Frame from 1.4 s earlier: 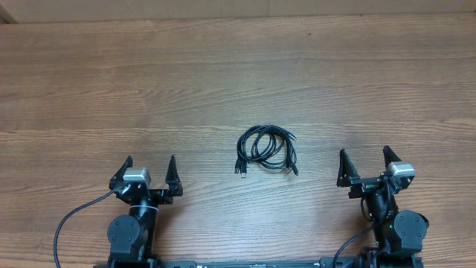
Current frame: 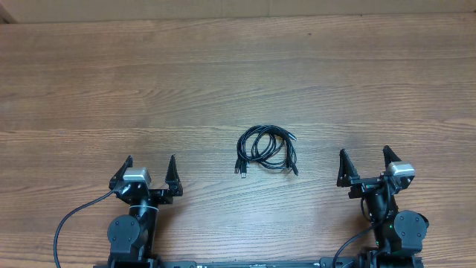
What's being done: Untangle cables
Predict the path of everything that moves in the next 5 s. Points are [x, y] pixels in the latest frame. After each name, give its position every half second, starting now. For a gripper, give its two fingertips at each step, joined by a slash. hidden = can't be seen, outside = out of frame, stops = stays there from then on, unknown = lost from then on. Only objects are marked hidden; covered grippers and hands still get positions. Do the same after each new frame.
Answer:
robot's left gripper: [133, 157]/[172, 157] [133, 157]/[172, 157] [133, 157]/[172, 157] [133, 157]/[172, 157] [135, 157]/[174, 157] [139, 157]/[177, 159] [148, 154]/[185, 159] [154, 149]/[190, 154] [162, 147]/[195, 152] stops

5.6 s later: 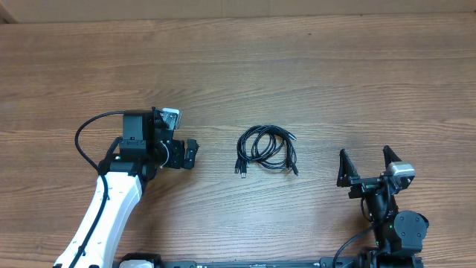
robot's left gripper: [163, 142]/[196, 147] [165, 141]/[198, 147] [178, 125]/[211, 138] [220, 138]/[247, 165] [225, 138]/[251, 166] [225, 138]/[252, 166] [225, 138]/[252, 166] [225, 138]/[252, 166] [226, 135]/[254, 162] [227, 132]/[256, 158] [229, 119]/[259, 146]

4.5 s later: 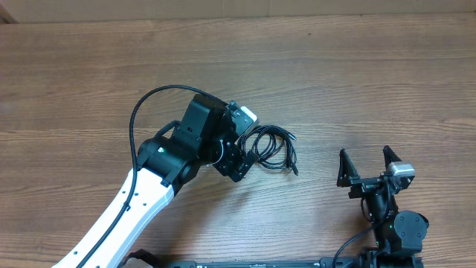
robot's left gripper: [227, 132]/[256, 158] [229, 119]/[259, 146] [230, 114]/[261, 141] [231, 115]/[262, 141] [238, 118]/[267, 140] [237, 120]/[265, 141] [229, 119]/[258, 137] [227, 129]/[255, 145] [223, 132]/[251, 148] [233, 138]/[245, 145] [252, 143]/[252, 143]

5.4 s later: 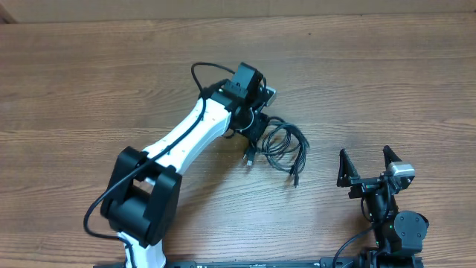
black cable bundle: [280, 145] [282, 130] [273, 142] [281, 153] [285, 157] [290, 164] [294, 170] [299, 177] [309, 191] [312, 186] [315, 178]
robot's left gripper: [260, 127]/[260, 127] [260, 108]/[260, 108] [254, 114]/[254, 114] [262, 119]/[262, 119] [270, 123]/[270, 123] [287, 141]/[287, 141] [291, 140]/[291, 141] [296, 138]/[296, 139] [308, 150]/[308, 150] [309, 145]/[309, 145] [309, 135]/[309, 136]
robot's right gripper: [345, 150]/[384, 147] [345, 150]/[384, 147] [345, 150]/[384, 147] [347, 149]/[382, 145] [354, 186]/[390, 180] [335, 206]/[362, 182] [330, 214]/[350, 195] [329, 217]/[347, 197] [331, 216]/[348, 193] [333, 213]/[346, 196] [335, 210]/[345, 198]

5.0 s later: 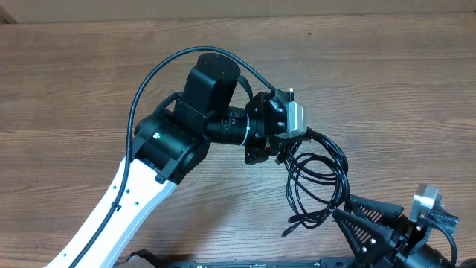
black cable bundle: [315, 178] [315, 179] [316, 176] [315, 173] [312, 168] [310, 164] [308, 163] [309, 165] [310, 167] [313, 166] [310, 174]
robot's left gripper: [309, 135]/[309, 136] [309, 136]/[309, 136] [309, 135]/[309, 136] [307, 132]/[307, 132] [305, 129]/[305, 129] [297, 121]/[298, 121] [299, 124]/[299, 125] [293, 129]/[293, 129] [289, 137]/[289, 138] [289, 141]/[289, 141] [294, 150]/[294, 150]
robot's right gripper: [335, 210]/[345, 198] [343, 201]/[347, 195] [335, 176]/[338, 173] [334, 172]/[335, 171] [328, 180]/[339, 165] [332, 173]/[335, 171] [333, 173]/[334, 172] [341, 163]/[341, 163] [360, 141]/[360, 141] [382, 128]/[382, 128] [374, 126]/[416, 113]

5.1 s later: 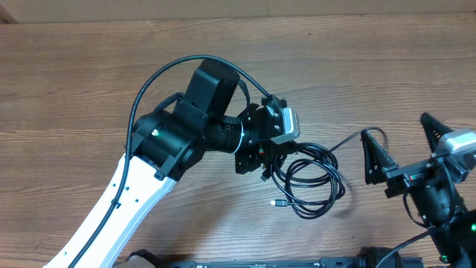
black cable bundle: [309, 176] [304, 159] [297, 135] [306, 138] [314, 149] [316, 151] [309, 144] [307, 140] [317, 142] [328, 145] [333, 147]
robot's left gripper: [294, 149]/[294, 150] [289, 129]/[289, 129] [272, 112]/[272, 112] [284, 113]/[284, 113] [297, 127]/[297, 127] [299, 129]/[299, 130] [287, 122]/[287, 122] [279, 114]/[279, 114] [295, 117]/[295, 117] [319, 133]/[319, 133] [320, 134]/[320, 135]
robot's right gripper: [366, 131]/[419, 115] [351, 151]/[396, 138] [337, 165]/[376, 148] [335, 168]/[373, 151] [343, 158]/[384, 145] [373, 137]/[421, 141] [377, 134]/[423, 143] [336, 154]/[371, 149] [316, 182]/[334, 156] [316, 169]/[335, 149] [321, 154]/[332, 146]

